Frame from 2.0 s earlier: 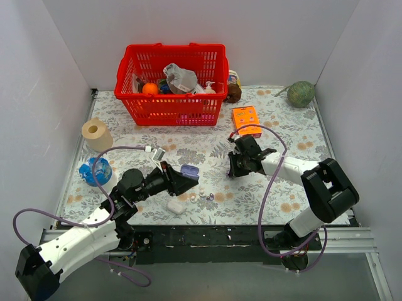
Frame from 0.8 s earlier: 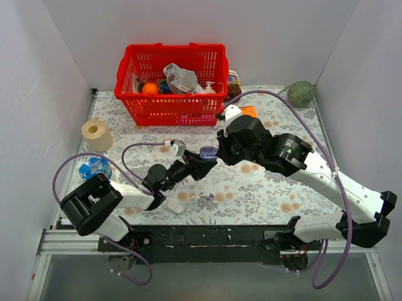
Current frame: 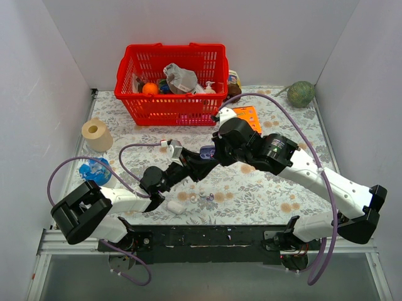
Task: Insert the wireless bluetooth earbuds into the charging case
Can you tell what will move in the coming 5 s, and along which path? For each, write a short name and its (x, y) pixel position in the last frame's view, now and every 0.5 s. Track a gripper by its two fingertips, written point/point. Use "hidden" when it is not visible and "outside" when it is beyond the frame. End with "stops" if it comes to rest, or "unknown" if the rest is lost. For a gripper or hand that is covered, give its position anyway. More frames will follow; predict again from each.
purple charging case: (208, 152) (208, 153) (209, 154) (209, 154) (209, 154) (208, 153) (208, 153) (208, 153) (206, 157) (204, 173) (209, 184)
purple earbud: (212, 154) (213, 155) (213, 155) (212, 155) (212, 155) (212, 155) (212, 154) (212, 153) (210, 155) (208, 172) (213, 184)
robot's left gripper: (215, 157)/(218, 161) (216, 159)/(219, 163) (216, 159)/(219, 163) (216, 158)/(219, 162) (216, 158)/(219, 162) (216, 158)/(219, 162) (215, 157)/(218, 161) (215, 157)/(218, 161) (213, 160)/(215, 164) (210, 180)/(209, 183) (213, 194)/(211, 196)
robot's right gripper: (216, 155)/(217, 154) (216, 154)/(218, 153) (216, 154)/(217, 154) (215, 154)/(216, 153) (215, 154)/(217, 153) (214, 154)/(217, 153) (214, 154)/(218, 153) (216, 154)/(221, 151) (227, 147)/(232, 144) (225, 164)/(228, 159) (223, 184)/(224, 179)

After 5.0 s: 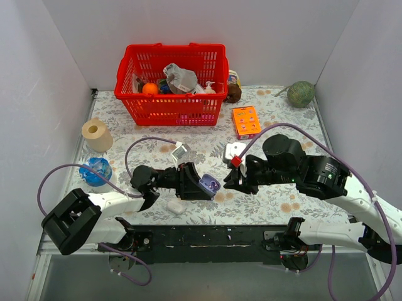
robot's left gripper: (213, 194)/(211, 196) (212, 200)/(210, 202) (212, 201)/(209, 204) (211, 201)/(208, 205) (211, 200)/(208, 204) (212, 197)/(209, 201) (212, 197)/(209, 202) (214, 195)/(212, 199) stops
robot's right gripper: (223, 185)/(224, 181) (217, 187)/(217, 183) (213, 186)/(213, 183) (212, 188)/(212, 185) (211, 185)/(211, 178) (210, 188)/(210, 182) (210, 188)/(210, 182) (212, 187)/(212, 180) stops

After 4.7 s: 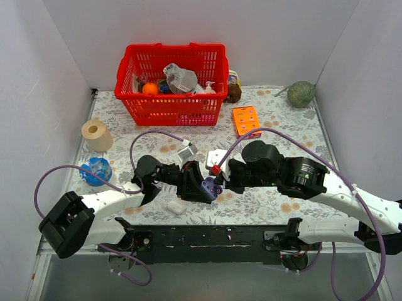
purple charging case: (211, 187) (212, 185) (213, 183) (215, 182) (215, 181) (215, 181) (215, 181) (215, 181) (215, 183) (215, 184) (218, 182)
purple earbud: (215, 189) (215, 187) (217, 184) (218, 183) stops
robot's left gripper: (214, 196)/(211, 200) (215, 194)/(212, 198) (217, 191)/(215, 195) (218, 190)/(216, 193) (218, 189)/(216, 193) (218, 189)/(216, 192) (218, 188)/(216, 192) (219, 191)/(216, 193) (218, 193)/(216, 195) (218, 195)/(215, 197) (222, 193)/(219, 194)
robot's right gripper: (213, 182)/(213, 182) (213, 186)/(214, 179) (218, 186)/(219, 177) (221, 184)/(222, 176) (221, 180)/(221, 177) (220, 180)/(221, 177) (220, 182)/(221, 174) (222, 182)/(224, 174) (224, 181)/(225, 172) (224, 183)/(224, 175) (222, 184)/(222, 176)

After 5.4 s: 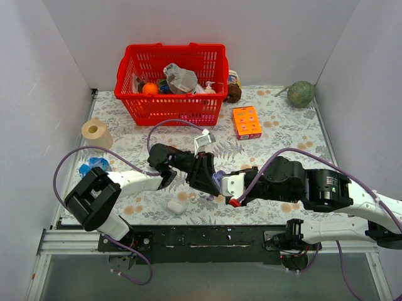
robot's right gripper: (223, 184)/(223, 176) (224, 186)/(223, 178) (224, 188)/(223, 180) (223, 189)/(222, 182) (223, 187)/(222, 182) (221, 184)/(221, 184) stops

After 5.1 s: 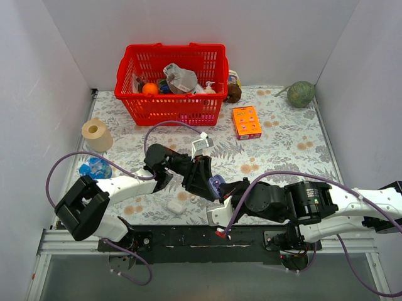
purple charging case: (217, 186) (218, 183) (218, 179) (216, 182) (215, 185) (215, 186) (216, 186) (217, 187) (217, 187) (216, 187) (209, 180)
robot's left gripper: (218, 197)/(215, 199) (220, 195)/(217, 198) (222, 189)/(220, 193) (219, 194)/(215, 198) (218, 196)/(214, 200) (218, 195)/(214, 199) (219, 197)/(215, 201) (220, 199)/(216, 203) (221, 200)/(217, 204) (221, 198)/(217, 203) (223, 183)/(222, 189)
robot's right gripper: (219, 186)/(219, 186) (220, 184)/(220, 183) (223, 181)/(223, 177) (224, 190)/(224, 173) (222, 196)/(222, 181) (218, 198)/(217, 186) (216, 197)/(215, 188) (217, 194)/(217, 188) (217, 192)/(217, 192) (218, 189)/(218, 189) (212, 177)/(212, 177)

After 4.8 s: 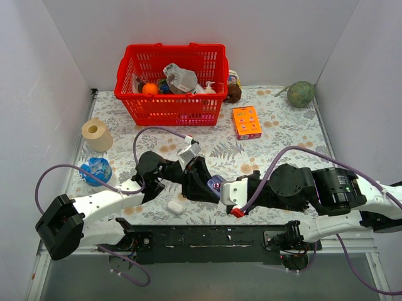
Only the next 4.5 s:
purple charging case: (217, 185) (202, 175) (199, 173) (199, 175) (199, 176) (200, 177) (200, 177) (199, 180) hidden hidden
robot's left gripper: (222, 195)/(219, 200) (215, 173)/(217, 180) (210, 175)/(211, 182) (211, 176)/(211, 184) (210, 177)/(211, 184) (210, 178)/(211, 186) (210, 179)/(211, 186) (211, 181)/(211, 188) (211, 187)/(211, 194) (212, 190)/(212, 197)
robot's right gripper: (220, 184)/(220, 184) (201, 179)/(201, 179) (211, 179)/(211, 179) (207, 177)/(207, 177) (204, 175)/(204, 175) (205, 172)/(205, 172) (205, 176)/(205, 176) (205, 179)/(205, 179) (206, 183)/(206, 183) (205, 186)/(205, 186)

